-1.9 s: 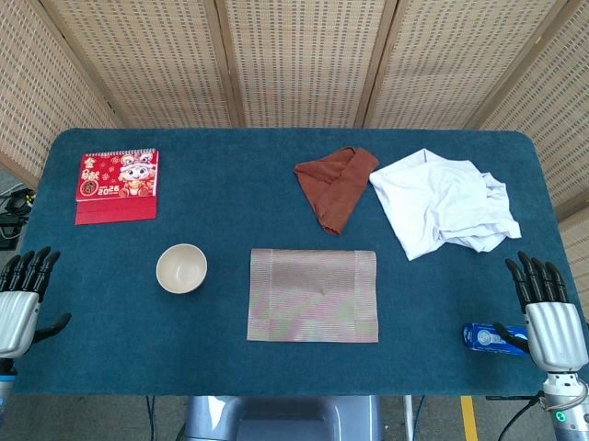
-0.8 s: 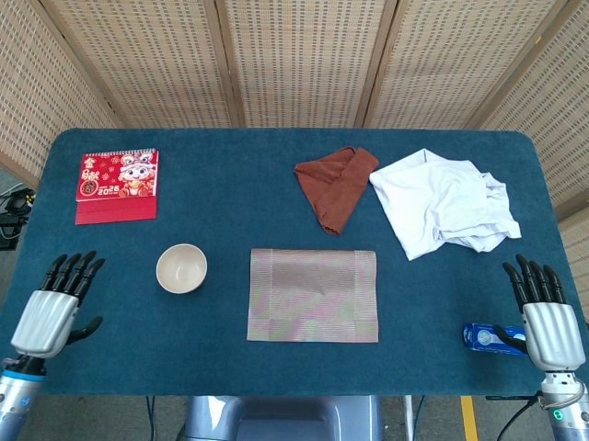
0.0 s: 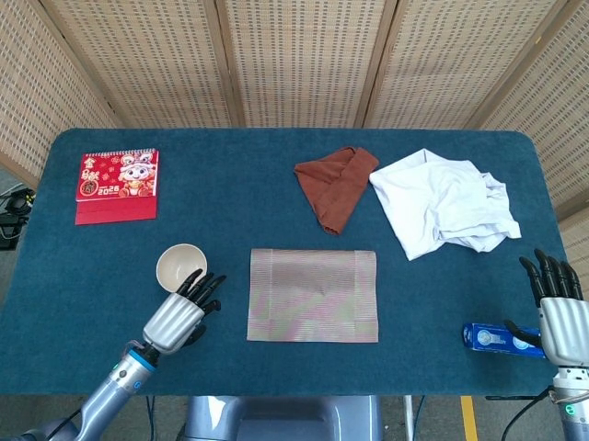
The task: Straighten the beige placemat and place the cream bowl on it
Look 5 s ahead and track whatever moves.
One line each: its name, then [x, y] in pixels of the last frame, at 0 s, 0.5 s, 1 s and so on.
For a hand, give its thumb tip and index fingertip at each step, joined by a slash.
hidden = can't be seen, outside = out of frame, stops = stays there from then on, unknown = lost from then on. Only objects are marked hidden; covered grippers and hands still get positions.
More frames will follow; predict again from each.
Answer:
beige placemat: [313, 295] [313, 295] [313, 295] [313, 295] [313, 295] [313, 294] [314, 293] [310, 286] [306, 259] [305, 250] [305, 250]
left robot hand: [204, 327]/[220, 306] [233, 333]/[251, 311] [244, 336]/[259, 318] [254, 330]/[265, 319] [257, 327]/[266, 316] [255, 319]/[263, 309] [258, 283]/[265, 272] [249, 223]/[256, 209] [241, 189]/[246, 175] [233, 193]/[244, 152] [193, 210]/[207, 162]
right robot hand: [505, 321]/[520, 258] [513, 318]/[534, 254] [520, 314]/[546, 251] [521, 314]/[548, 250] [519, 315]/[546, 251] [520, 317]/[546, 251] [526, 314]/[553, 250] [532, 311]/[561, 248] [536, 309]/[566, 246] [534, 310]/[562, 248] [522, 316]/[545, 252]

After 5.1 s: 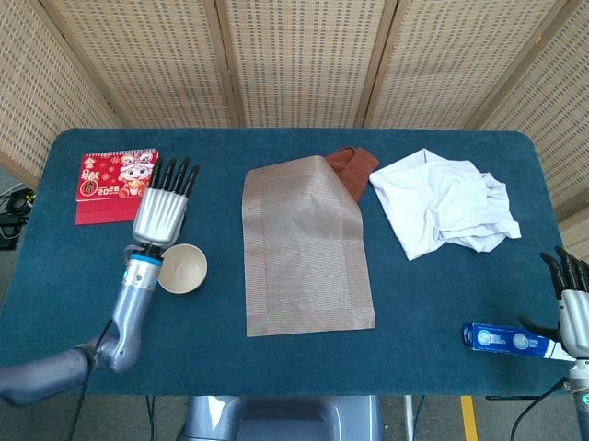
left robot hand: [184, 214]/[198, 166] [120, 281]/[120, 228] [86, 301]/[77, 245] [85, 302]/[75, 246] [86, 302]/[75, 246] [85, 300]/[74, 245] stops
right robot hand: [519, 317]/[541, 254] [502, 325]/[514, 261] [476, 339]/[473, 278] [414, 340]/[404, 286] [388, 335]/[378, 290] [375, 333]/[367, 294] [369, 330]/[360, 295] [370, 326]/[361, 297] [368, 325]/[364, 309] [367, 324]/[366, 313] [376, 325]/[376, 314]

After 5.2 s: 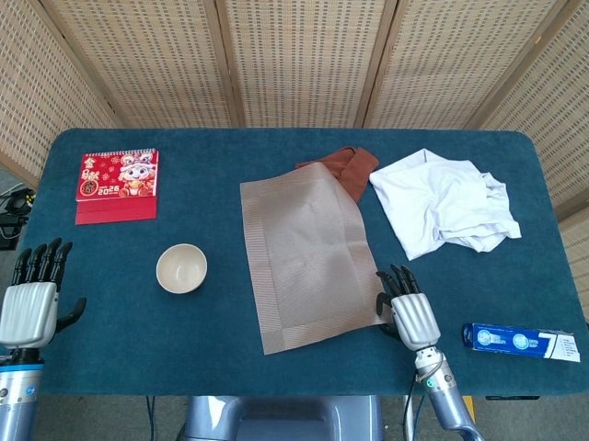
beige placemat: [310, 259] [332, 266] [368, 259] [372, 256] [377, 260] stops
left robot hand: [85, 298]/[72, 243] [86, 297]/[73, 241] [88, 295]/[76, 240] [89, 294]/[77, 240] [89, 293]/[77, 238] [95, 291]/[83, 236] [133, 264]/[132, 206] [194, 242]/[213, 185] [240, 252]/[268, 202] [258, 260]/[286, 217] [271, 261]/[296, 227]
right robot hand: [380, 325]/[379, 314] [421, 300]/[422, 289] [456, 256]/[459, 246] [453, 239]/[457, 220] [469, 254]/[482, 196] [496, 297]/[518, 237] [505, 292]/[531, 232] [515, 287]/[549, 227] [527, 282]/[566, 223] [532, 280]/[574, 222] [535, 278]/[578, 221]

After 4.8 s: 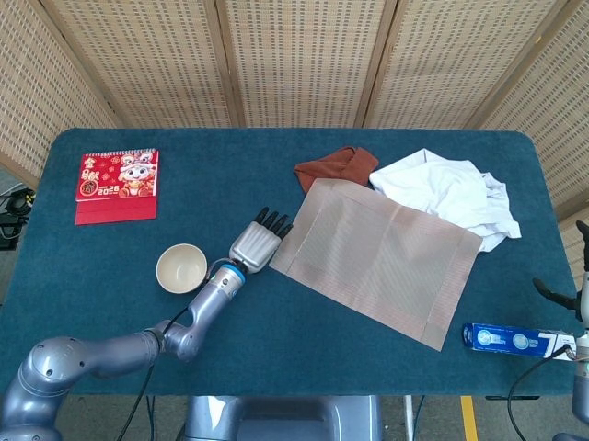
beige placemat: [377, 260] [377, 260] [377, 260] [375, 259] [366, 262] [352, 269] [317, 283] [309, 289] [305, 293] [303, 295] [300, 297]
left robot hand: [266, 262]/[293, 225] [280, 258]/[303, 229] [296, 250]/[312, 232] [296, 251]/[306, 241] [289, 251]/[297, 240] [273, 258]/[281, 246] [244, 279]/[252, 266] [236, 295]/[250, 274] [233, 306]/[261, 266] [223, 304]/[249, 259] [171, 303]/[183, 249]
right robot hand: [534, 279]/[577, 221] [536, 277]/[581, 220] [538, 276]/[586, 220] [537, 276]/[584, 220] [533, 277]/[577, 221] [528, 279]/[569, 221] [517, 282]/[554, 224] [513, 284]/[549, 225] [511, 285]/[547, 226] [505, 287]/[539, 228] [495, 294]/[522, 234]

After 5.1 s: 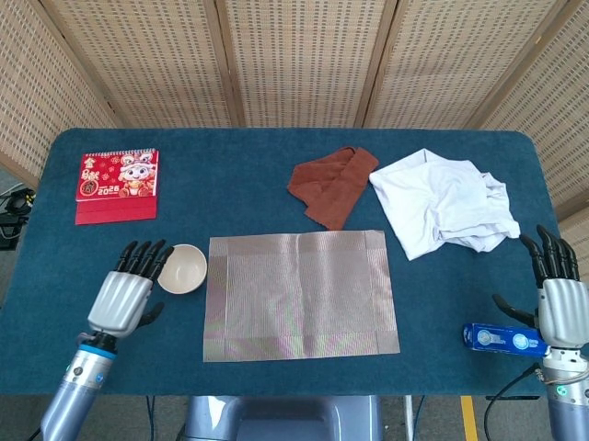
cream bowl: [181, 268] [181, 268] [181, 268] [182, 268] [191, 263] [223, 258] [272, 260] [293, 268] [294, 272] stops
left robot hand: [163, 303]/[173, 247] [144, 304]/[151, 246] [158, 294]/[170, 247] [170, 296]/[177, 276] [179, 290]/[185, 277] [205, 285]/[210, 274] [251, 286]/[257, 275] [274, 291]/[280, 281] [269, 294]/[281, 270] [213, 293]/[228, 246] [152, 291]/[159, 241]
right robot hand: [493, 295]/[520, 235] [487, 300]/[510, 240] [486, 300]/[507, 240] [485, 301]/[507, 240] [484, 302]/[506, 240] [487, 300]/[513, 239] [495, 296]/[527, 236] [501, 294]/[534, 234] [498, 296]/[529, 236] [494, 302]/[518, 241] [494, 306]/[514, 245]

